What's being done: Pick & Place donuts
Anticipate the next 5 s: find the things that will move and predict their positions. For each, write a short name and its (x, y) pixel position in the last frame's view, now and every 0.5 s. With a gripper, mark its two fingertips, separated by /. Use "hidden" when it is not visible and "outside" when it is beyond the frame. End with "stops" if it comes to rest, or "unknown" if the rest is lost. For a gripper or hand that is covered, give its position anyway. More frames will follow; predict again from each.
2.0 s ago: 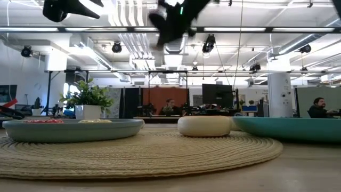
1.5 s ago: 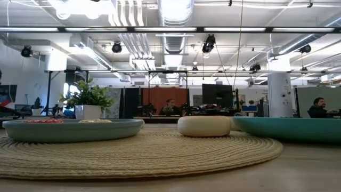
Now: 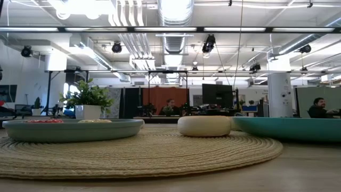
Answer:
blue frosted donut: hidden hidden hidden hidden hidden hidden (125, 25) (76, 77) (70, 92) (63, 107) (58, 118)
robot's left gripper: outside outside outside outside outside outside (123, 31)/(123, 31) (69, 85)/(69, 85) (59, 112)/(59, 112) (62, 119)/(62, 119) (51, 119)/(56, 112)
robot's right gripper: outside outside outside outside outside outside outside outside/(200, 1) (185, 1)/(196, 6) (183, 6)/(194, 10) (184, 9)/(194, 13)

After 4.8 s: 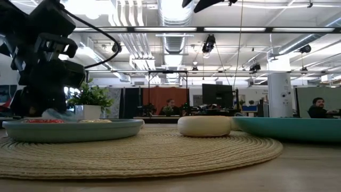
blue frosted donut: (59, 116) (58, 120) (57, 123) (57, 124) stops
white frosted donut: (134, 124) (134, 124) (134, 124) (134, 124) (134, 124) (132, 124) (132, 124) (132, 124) (135, 117) (148, 80) (151, 19)
robot's left gripper: (60, 115)/(63, 109) (64, 101)/(67, 94) (114, 92)/(115, 90) (131, 110)/(134, 107) (132, 119)/(136, 116) (129, 116)/(133, 113) (126, 119)/(130, 116) (128, 123)/(131, 121) (132, 122)/(132, 122) (153, 74)/(153, 74) (153, 25)/(153, 25)
robot's right gripper: (184, 8)/(194, 12) (180, 16)/(190, 21) (181, 21)/(191, 26) (204, 27)/(214, 31) (207, 34)/(214, 34) (203, 32)/(211, 34) (201, 31)/(209, 33) (198, 30)/(207, 33) (198, 31)/(207, 34) (197, 31)/(205, 33) outside/(171, 0)

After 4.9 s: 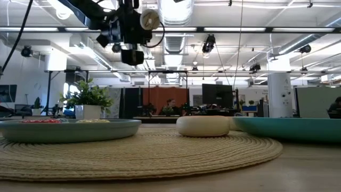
white frosted donut: (150, 20) (157, 17) (164, 14) (170, 12) (172, 12) (178, 18) (166, 39) (142, 66) (121, 100) (120, 113) (121, 118)
robot's left gripper: (151, 26)/(151, 26) (163, 17)/(163, 17) (168, 20)/(168, 20) (170, 18)/(170, 18) (171, 17)/(171, 17) (175, 27)/(175, 19) (155, 26)/(155, 19) (122, 13)/(123, 7) (105, 26)/(105, 21) (103, 31)/(103, 26) (103, 31)/(103, 26)
robot's right gripper: (173, 1)/(175, 3) (170, 1)/(170, 2) (177, 12)/(177, 12) (175, 10)/(174, 10) (175, 11)/(174, 12) (180, 17)/(180, 17) (179, 28)/(179, 28) (141, 50)/(142, 50) (126, 96)/(126, 96) (121, 107)/(124, 109) (118, 105)/(131, 115)

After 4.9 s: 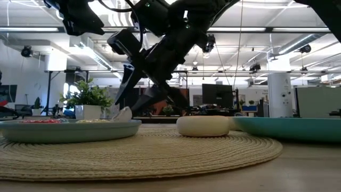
red frosted donut: hidden hidden hidden hidden hidden hidden hidden hidden (187, 75) (169, 69) (157, 66)
robot's left gripper: (103, 31)/(103, 26) (103, 31)/(103, 26) (103, 31)/(103, 26) (103, 32)/(103, 27) (103, 33)/(103, 28) (103, 34)/(103, 29) (103, 34)/(103, 29) (103, 34)/(103, 29) (106, 43)/(106, 38) (130, 43)/(131, 36) (143, 53)/(147, 45)
robot's right gripper: (117, 104)/(129, 113) (122, 109)/(131, 116) (137, 102)/(144, 112) (227, 103)/(231, 102) (307, 81)/(313, 85) outside outside outside (217, 68)/(217, 68) (166, 74)/(166, 75) (160, 69)/(160, 69)

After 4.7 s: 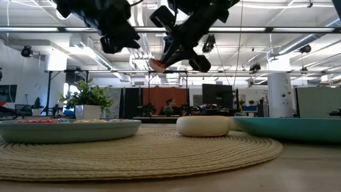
red frosted donut: (157, 66) (157, 66) (157, 66) (156, 65) (145, 69) (118, 78) (91, 87) (87, 98) (89, 110) (85, 118) (83, 121)
robot's left gripper: (139, 46)/(139, 40) (149, 55)/(153, 45) (148, 64)/(153, 54) (148, 66)/(153, 58) (153, 69)/(157, 62) (154, 66)/(155, 66) (104, 84)/(104, 84) (89, 95)/(89, 95) (86, 113)/(87, 106) (78, 109)/(80, 101) (86, 85)/(87, 80)
robot's right gripper: (160, 69)/(160, 69) (159, 70)/(160, 70) (159, 68)/(159, 68) (158, 67)/(159, 67) (158, 67)/(158, 67) (155, 65)/(162, 70) (173, 56)/(182, 65) (172, 58)/(180, 67) (172, 59)/(180, 67) (173, 59)/(180, 67) (229, 101)/(233, 104)

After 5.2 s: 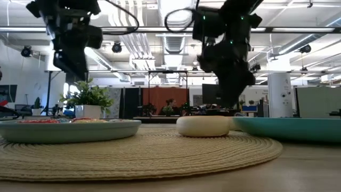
cream-coloured donut: hidden hidden hidden hidden hidden hidden hidden (1, 121) (59, 65) (104, 38) (131, 31)
robot's left gripper: (84, 77)/(85, 71) (7, 93)/(6, 91) outside/(6, 99) outside outside outside outside outside (61, 65)/(61, 65) (98, 44)/(98, 44) (125, 39)/(125, 39)
robot's right gripper: (226, 104)/(230, 107) (200, 94)/(205, 98) (200, 94)/(205, 97) (199, 95)/(203, 97) (199, 95)/(202, 97) (197, 93)/(200, 96) (197, 93)/(200, 96) (194, 93)/(198, 96) (180, 74)/(183, 81) (161, 34)/(162, 45) (152, 32)/(155, 49)

